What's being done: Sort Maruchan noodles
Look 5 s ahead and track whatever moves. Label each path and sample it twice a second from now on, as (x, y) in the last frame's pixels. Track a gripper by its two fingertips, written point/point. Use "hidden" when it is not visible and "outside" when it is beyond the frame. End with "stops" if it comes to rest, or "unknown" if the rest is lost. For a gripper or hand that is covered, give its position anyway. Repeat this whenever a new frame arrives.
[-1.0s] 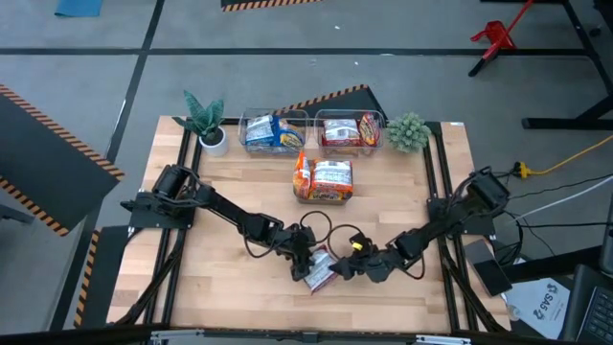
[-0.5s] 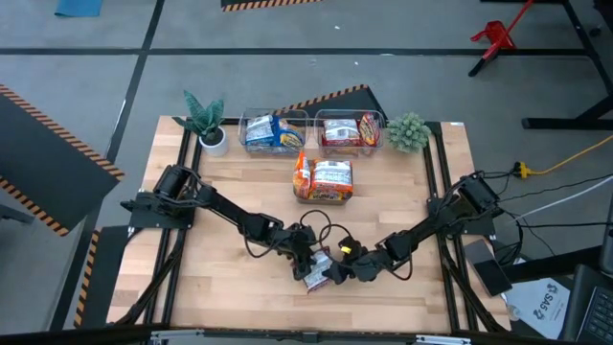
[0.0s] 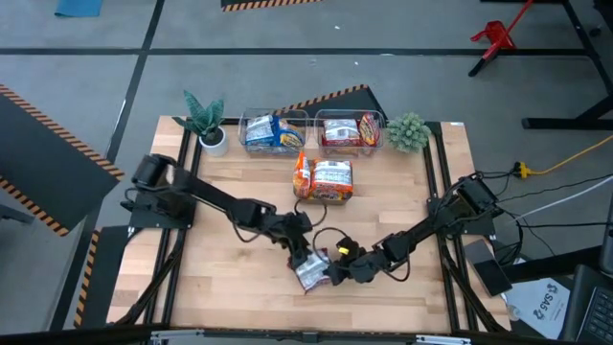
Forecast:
red noodle packet: (314, 271) (300, 264) (325, 151) (340, 127) stops
robot's left gripper: (310, 246)/(313, 254) (291, 211)/(294, 219) (276, 192)/(279, 199) (274, 190)/(278, 198) (273, 188)/(277, 195) (273, 187)/(276, 195) (275, 188)/(277, 198) (263, 174)/(262, 183) (256, 194)/(253, 200) (250, 183)/(247, 189) (250, 187)/(248, 193)
robot's right gripper: (324, 272)/(325, 271) (314, 265)/(315, 265) (334, 161)/(334, 161) (350, 133)/(351, 133) (342, 127)/(344, 127) (344, 124)/(352, 123) (372, 114)/(377, 105) (390, 152)/(391, 142) (374, 191)/(372, 183) (407, 181)/(403, 170) (386, 189)/(385, 180)

